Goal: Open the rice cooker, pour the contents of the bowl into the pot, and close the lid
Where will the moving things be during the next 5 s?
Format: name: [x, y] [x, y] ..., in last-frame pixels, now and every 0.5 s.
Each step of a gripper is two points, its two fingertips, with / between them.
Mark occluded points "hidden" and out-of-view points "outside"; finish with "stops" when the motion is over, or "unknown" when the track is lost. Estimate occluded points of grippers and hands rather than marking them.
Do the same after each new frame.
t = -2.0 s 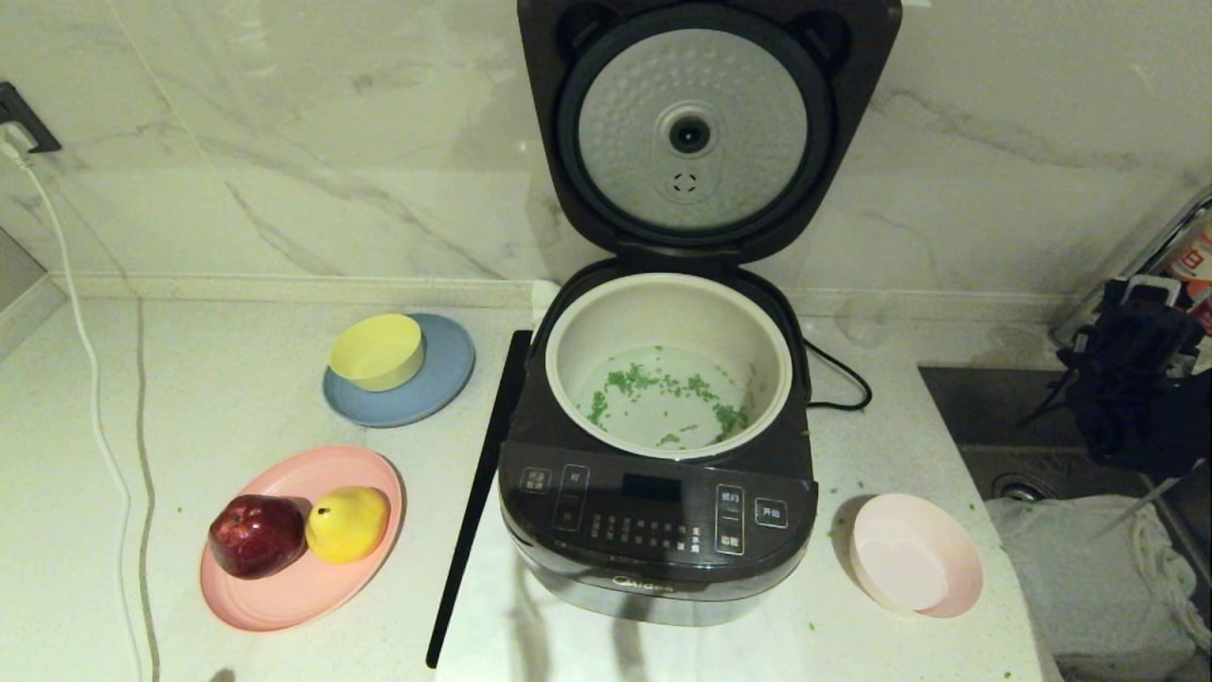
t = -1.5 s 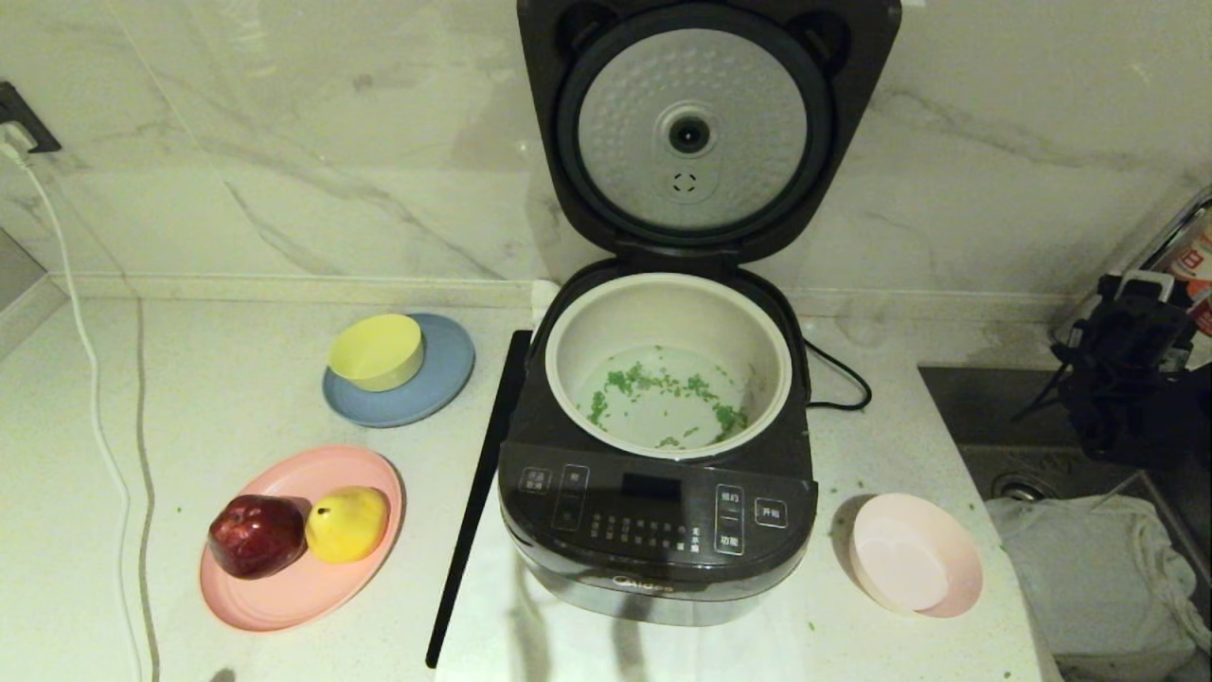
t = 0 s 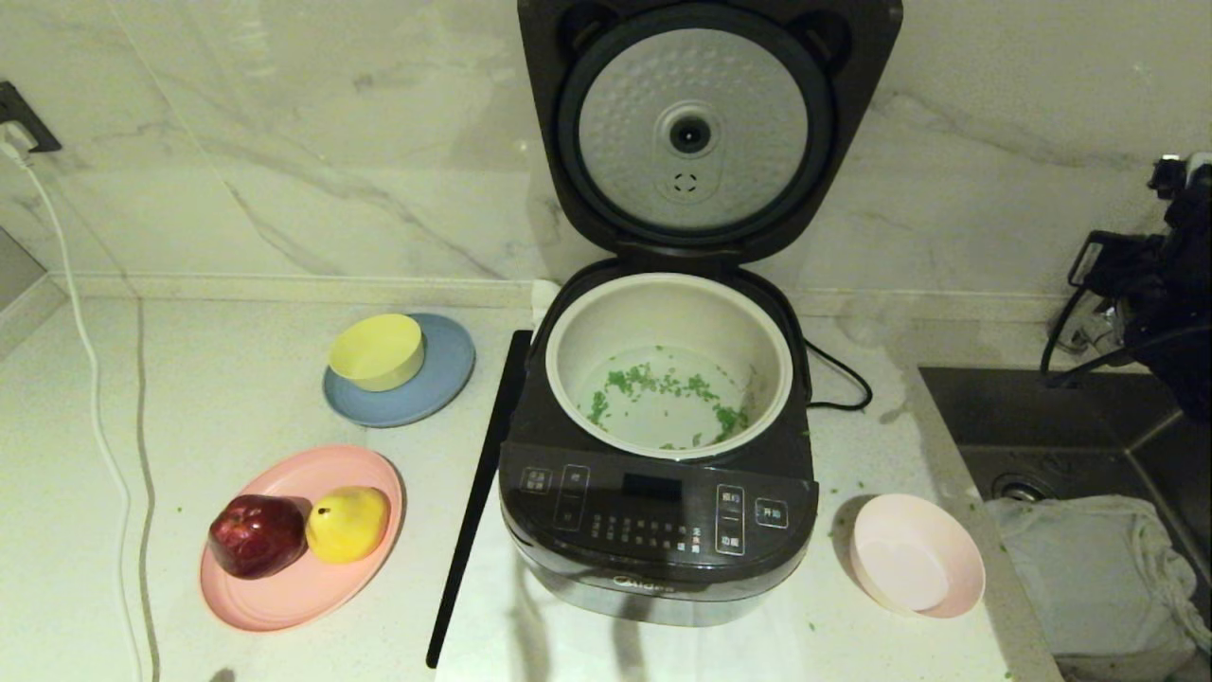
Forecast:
dark rice cooker lid: [703, 104] [703, 104] [703, 104] [703, 104] [703, 104] [701, 108] [695, 141] [685, 214] [675, 287] [666, 338] [661, 356]
right gripper: [1151, 182]/[1157, 189] [1139, 101]/[1141, 112] [1023, 60]/[1024, 71] [951, 37]/[952, 48] [895, 47]/[895, 59] [852, 61]/[852, 73] [830, 94]/[830, 105] [803, 173]/[803, 184] [776, 252]/[776, 263] [770, 343]/[772, 354] [763, 398]/[765, 407]

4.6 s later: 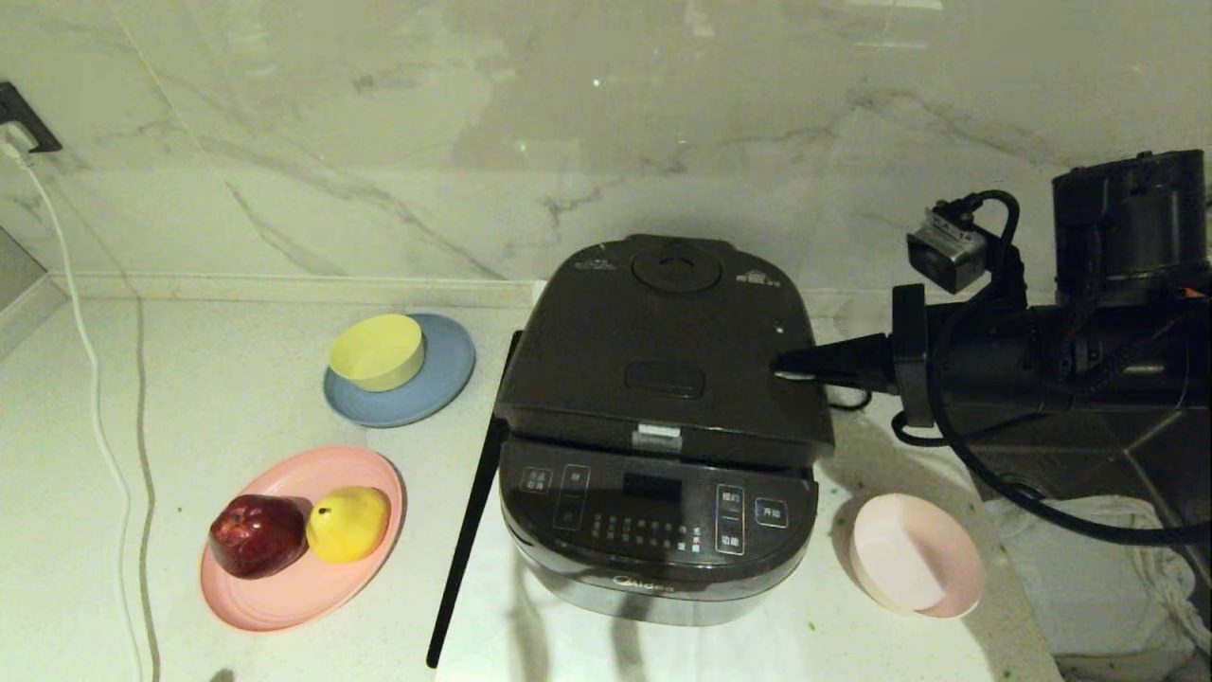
dark rice cooker lid: [665, 347] [661, 358] [659, 360] [660, 359] [662, 359] [663, 358] [663, 358] [668, 322] [695, 152] [701, 118] [699, 119]
right gripper: [771, 362]/[773, 373] [760, 403]/[762, 413] [742, 400]/[744, 411] [738, 401]/[740, 413] [733, 402]/[736, 415] [730, 408]/[734, 421] [736, 432]/[740, 445] [755, 462]/[758, 475] [787, 511]/[791, 522] [801, 509]/[805, 522] [858, 406]/[860, 416]

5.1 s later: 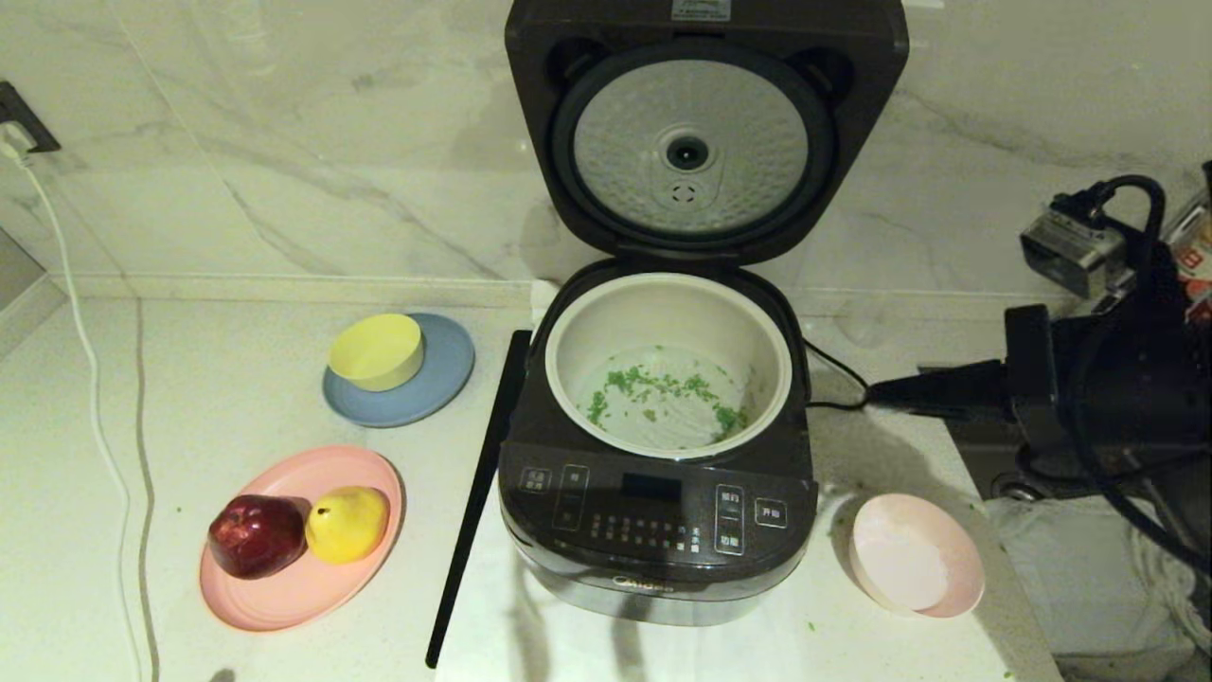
dark rice cooker lid: [699, 119] [699, 119] [699, 119] [698, 125] [694, 141] [691, 157] [678, 242] [662, 343] [659, 353] stops
right gripper: [865, 392]/[867, 402] [903, 264]/[905, 274] [862, 178]/[863, 188] [828, 149]/[828, 160] [813, 146]/[813, 157] [799, 143]/[799, 155] [759, 220]/[760, 232] [713, 330]/[715, 341] [699, 364]/[701, 375] [696, 384]/[698, 395] [718, 377]/[720, 388]

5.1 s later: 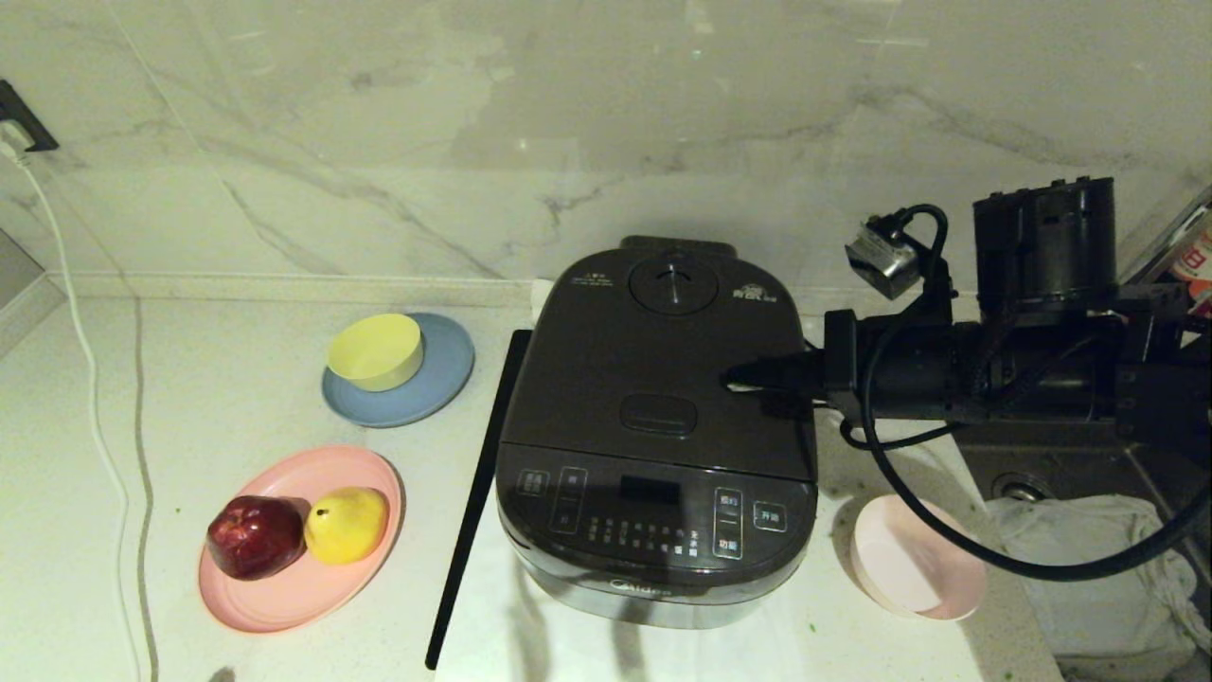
right gripper: [723, 375]/[725, 386] [741, 373]/[743, 386] [781, 448]/[783, 461] [806, 516]/[809, 528] [800, 523]/[804, 534] [791, 519]/[794, 530] [799, 503]/[801, 514] [792, 477]/[795, 488] [785, 475]/[789, 487] [778, 478]/[782, 491] [774, 486]/[778, 499]

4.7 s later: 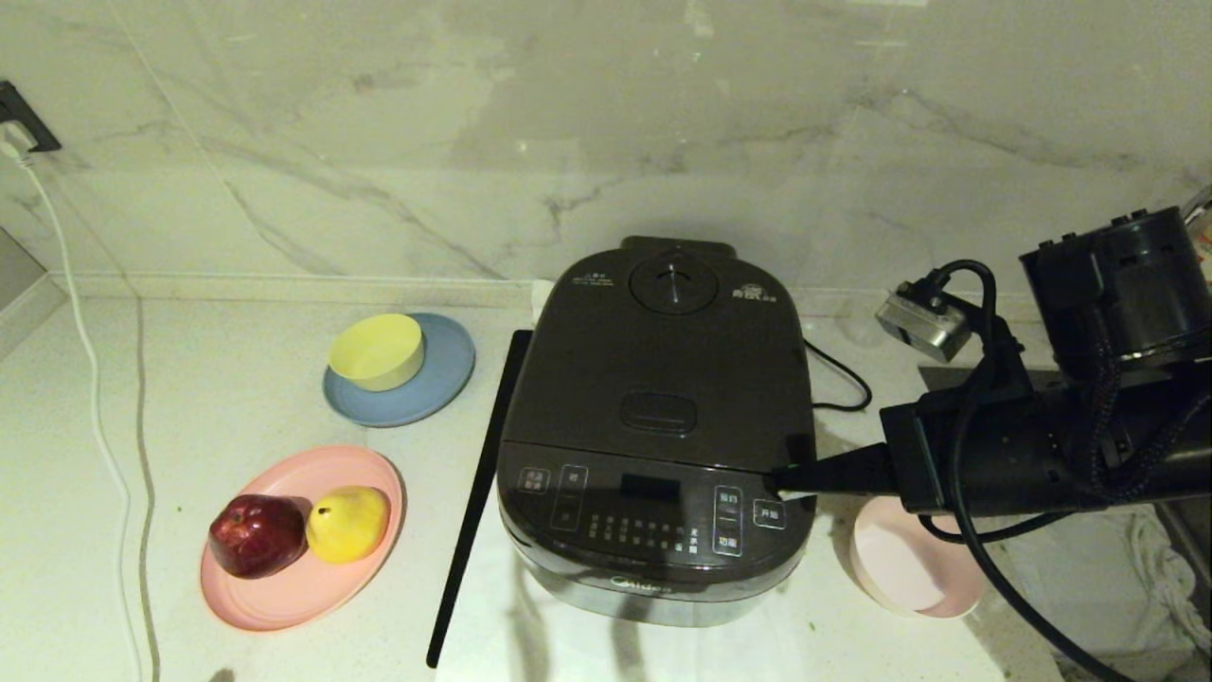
right gripper: [776, 479]/[780, 493] [773, 488]/[777, 501] [768, 493]/[772, 506] [762, 493]/[767, 507] [756, 492]/[761, 505] [750, 491]/[756, 504] [756, 493]/[761, 506] [767, 488]/[771, 501] [859, 397]/[861, 408] outside outside

